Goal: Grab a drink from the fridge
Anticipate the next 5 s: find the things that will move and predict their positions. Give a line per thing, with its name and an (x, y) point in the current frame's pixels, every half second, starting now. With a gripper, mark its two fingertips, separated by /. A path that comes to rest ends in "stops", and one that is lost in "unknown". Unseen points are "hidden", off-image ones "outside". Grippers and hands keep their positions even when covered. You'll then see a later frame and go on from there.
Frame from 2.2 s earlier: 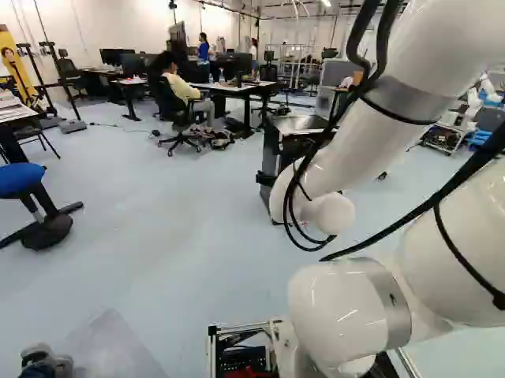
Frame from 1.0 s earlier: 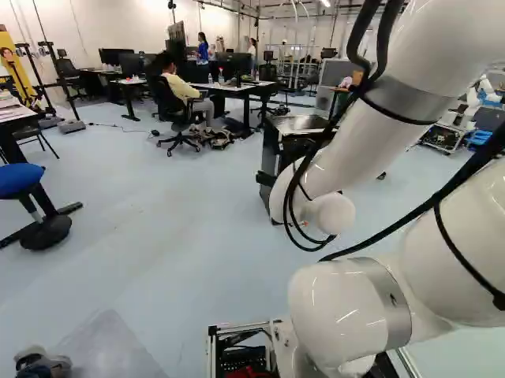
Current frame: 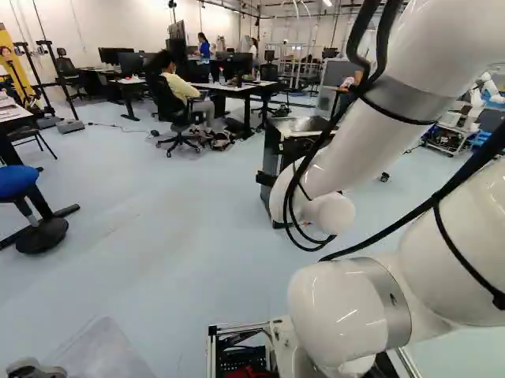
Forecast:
black mini fridge door: (305, 181) (306, 184) (304, 187) (301, 190) (297, 192) (294, 194) (291, 195) (288, 195) stops

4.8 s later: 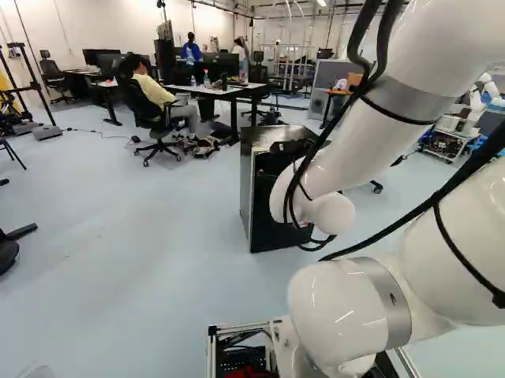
robot's right gripper: (261, 172)/(295, 171) (258, 172)/(292, 170) (249, 170)/(283, 168) (243, 163)/(276, 163) (236, 154)/(269, 155) (233, 150)/(264, 154) (232, 148)/(262, 154) (233, 154)/(262, 163) (238, 163)/(265, 173) (239, 161)/(265, 173) (242, 157)/(267, 170)

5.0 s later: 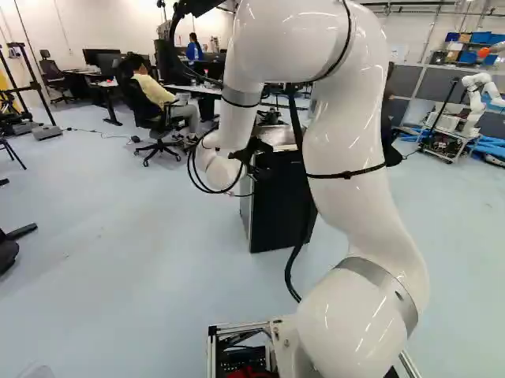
robot's right gripper: (242, 157)/(267, 170) (243, 155)/(267, 169) (243, 159)/(266, 172) (244, 164)/(267, 176) (245, 164)/(269, 175) (247, 160)/(270, 172) (248, 157)/(272, 169) (250, 156)/(274, 168) (252, 156)/(276, 168) stops

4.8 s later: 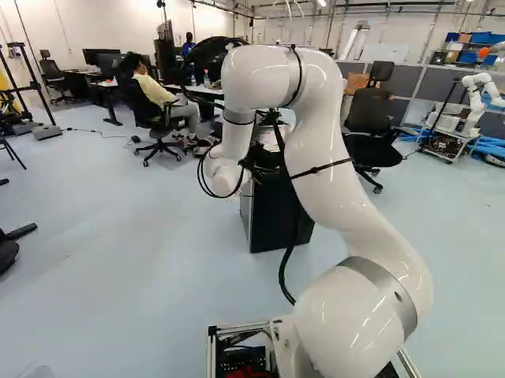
black mini fridge door: (287, 198) (287, 198) (288, 200) (288, 203) (289, 206) (291, 209) (292, 211) (294, 215) (297, 218) (301, 221) (305, 224)
robot's right gripper: (255, 156)/(277, 168) (256, 156)/(279, 169) (258, 157)/(281, 171) (261, 160)/(283, 174) (263, 163)/(286, 178) (266, 166)/(290, 180) (269, 169)/(295, 183) (274, 171)/(300, 186) (281, 175)/(308, 191) (289, 180)/(317, 197) (299, 185)/(327, 203)

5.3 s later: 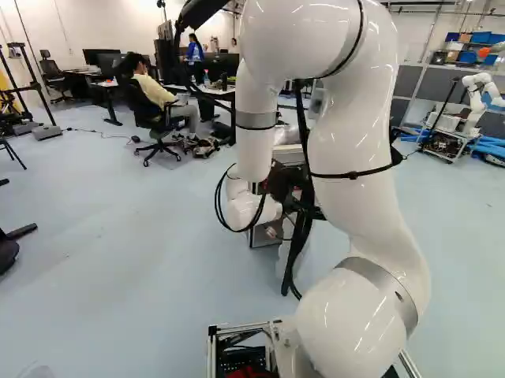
black mini fridge door: (308, 225) (313, 227) (318, 229) (325, 230) (331, 231) (338, 230) (344, 229) (350, 227) (356, 224) (360, 221) (364, 217)
robot's right gripper: (305, 187)/(334, 207) (316, 193)/(345, 215) (328, 199)/(355, 224) (338, 199)/(363, 226) (346, 197)/(369, 225) (354, 196)/(374, 225) (362, 195)/(379, 224) (371, 194)/(385, 224) (380, 193)/(391, 223) (390, 192)/(398, 222) (400, 191)/(405, 221)

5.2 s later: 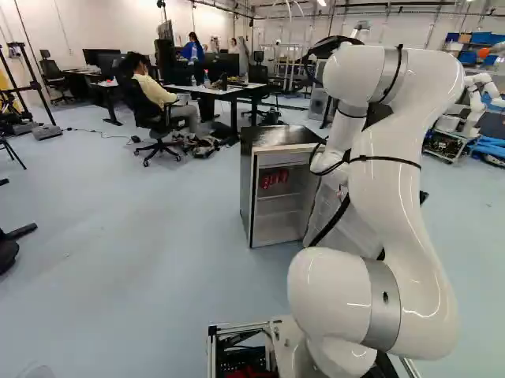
robot's right gripper: (404, 191)/(408, 220) (399, 190)/(407, 219) (379, 181)/(399, 208) (358, 175)/(386, 197) (339, 168)/(370, 185) (322, 162)/(352, 175) (305, 163)/(334, 171) (290, 172)/(317, 176) (279, 180)/(304, 181) (273, 184)/(297, 183) (272, 190)/(295, 188)

